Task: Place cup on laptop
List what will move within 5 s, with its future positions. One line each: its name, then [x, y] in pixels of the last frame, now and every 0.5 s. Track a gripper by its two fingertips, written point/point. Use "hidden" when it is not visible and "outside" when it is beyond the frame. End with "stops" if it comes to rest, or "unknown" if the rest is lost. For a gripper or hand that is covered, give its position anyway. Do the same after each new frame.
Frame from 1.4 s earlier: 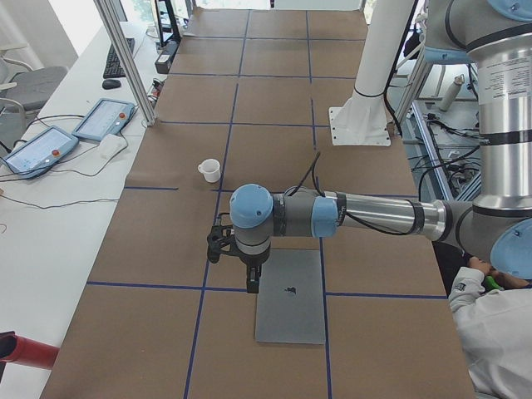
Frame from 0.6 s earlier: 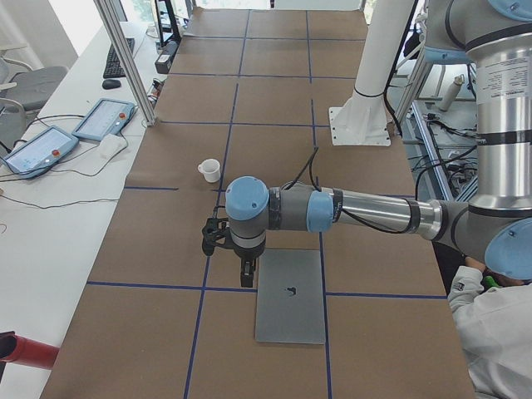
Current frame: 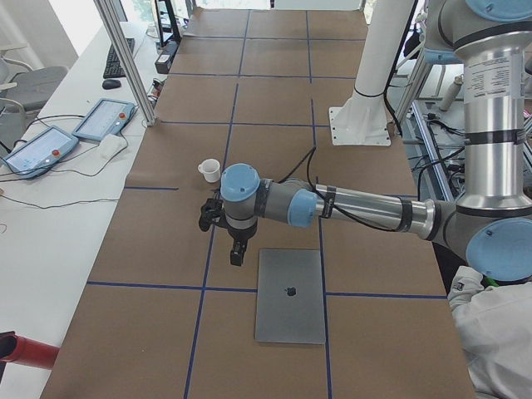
white cup: [210, 170] [210, 170] [210, 170] [210, 170] [211, 170] [219, 178] [234, 197] [249, 215] [272, 249] [287, 274] [291, 284]
robot gripper: [235, 264]/[237, 258] [222, 233]/[223, 227] [208, 202]/[209, 196] [194, 170]/[195, 165] [197, 172]/[197, 168] [205, 183]/[206, 180] [219, 201]/[220, 197] [233, 218]/[234, 215] [255, 256]/[256, 252] [271, 284]/[272, 280] [277, 297]/[277, 293]

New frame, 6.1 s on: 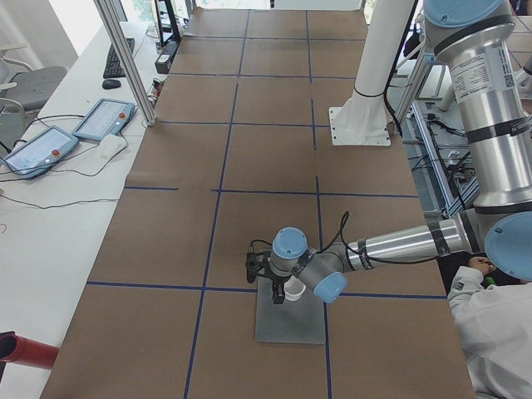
robot gripper: [278, 303]/[278, 293] [273, 299]/[273, 290] [269, 297]/[270, 289] [268, 297]/[269, 288] [269, 298]/[269, 290] [269, 299]/[270, 291] [270, 297]/[271, 289] [270, 295]/[271, 288] [268, 296]/[269, 287] stops

